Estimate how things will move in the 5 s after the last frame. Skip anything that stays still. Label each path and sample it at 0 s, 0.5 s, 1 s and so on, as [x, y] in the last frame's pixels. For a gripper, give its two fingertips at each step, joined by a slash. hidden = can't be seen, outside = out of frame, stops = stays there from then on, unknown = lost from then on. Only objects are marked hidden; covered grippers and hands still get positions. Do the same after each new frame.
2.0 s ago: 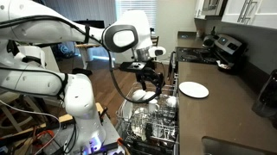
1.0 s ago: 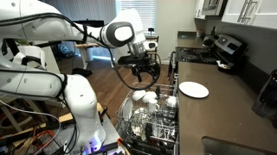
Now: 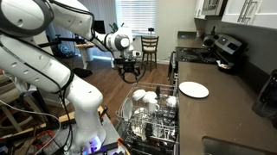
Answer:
gripper: [136, 81]/[125, 81] [136, 80]/[125, 81] [136, 80]/[125, 81] [136, 81]/[126, 82] [139, 83]/[130, 83] [145, 84]/[136, 84] [144, 90]/[134, 89] [140, 95]/[131, 93] [140, 97]/[131, 95] [139, 98]/[131, 96] [138, 100]/[130, 98]

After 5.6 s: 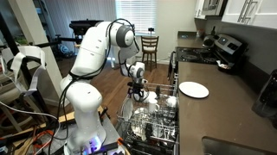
gripper: [139, 101]/[131, 99] [139, 102]/[131, 100] [139, 103]/[131, 100] [136, 104]/[132, 102] [133, 103]/[132, 102] [132, 103]/[131, 102] [132, 102]/[131, 102] [132, 100]/[131, 99] [132, 99]/[131, 98] [131, 97]/[131, 97] [131, 96]/[130, 95]

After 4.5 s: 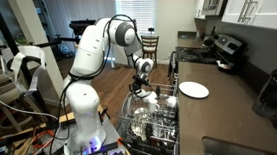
white plate: [129, 105] [129, 103] [129, 103] [130, 102] [131, 101] [131, 101] [133, 100] [135, 100] [135, 101] [136, 100] [138, 99]
gripper: [131, 97]/[131, 97] [131, 96]/[130, 95] [131, 95]/[130, 94] [131, 94]/[131, 93] [132, 93]/[131, 93] [132, 92]/[131, 92] [133, 91]/[132, 91] [135, 91]/[134, 91] stops

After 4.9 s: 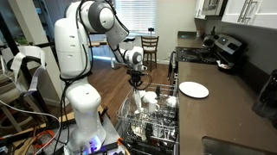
white plate: [138, 99] [141, 98] [144, 97] [147, 95] [149, 94] [151, 90] [153, 87] [153, 85] [154, 80] stops
gripper: [135, 91]/[135, 91] [138, 90]/[137, 89] [140, 89]/[140, 89] [142, 87]/[141, 87] [144, 86]/[143, 86] [145, 84]/[144, 84] [147, 83]/[146, 83] [146, 81]/[146, 82] [147, 78]/[147, 78] stops

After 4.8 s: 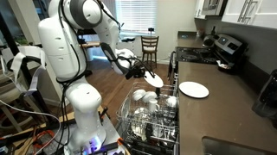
white plate: [153, 79] [154, 79] [155, 76] [157, 71] [162, 69] [164, 69] [165, 70] [165, 71] [167, 70] [170, 70] [173, 72]
gripper: [146, 77]/[146, 78] [147, 78]/[146, 78] [148, 75]/[147, 75] [149, 70]/[149, 71] [154, 69]/[153, 69] [157, 68]/[157, 69] [157, 70]/[157, 70] [157, 71]/[156, 72] [159, 70]/[159, 71] [162, 70]/[162, 71] [166, 71]/[165, 72]

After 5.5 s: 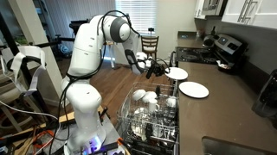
white plate: [176, 73] [176, 74] [176, 74] [176, 74] [176, 74] [176, 74] [176, 75] [178, 75] [179, 76] [181, 76] [183, 76]
gripper: [168, 73]/[168, 74] [168, 73]/[168, 74] [168, 73]/[168, 74] [168, 73]/[168, 74] [168, 73]/[168, 74] [168, 73]/[168, 74] [168, 75]/[168, 76] [170, 75]/[169, 76] [171, 74]/[171, 75] [173, 75]/[172, 76] [175, 75]/[174, 76]

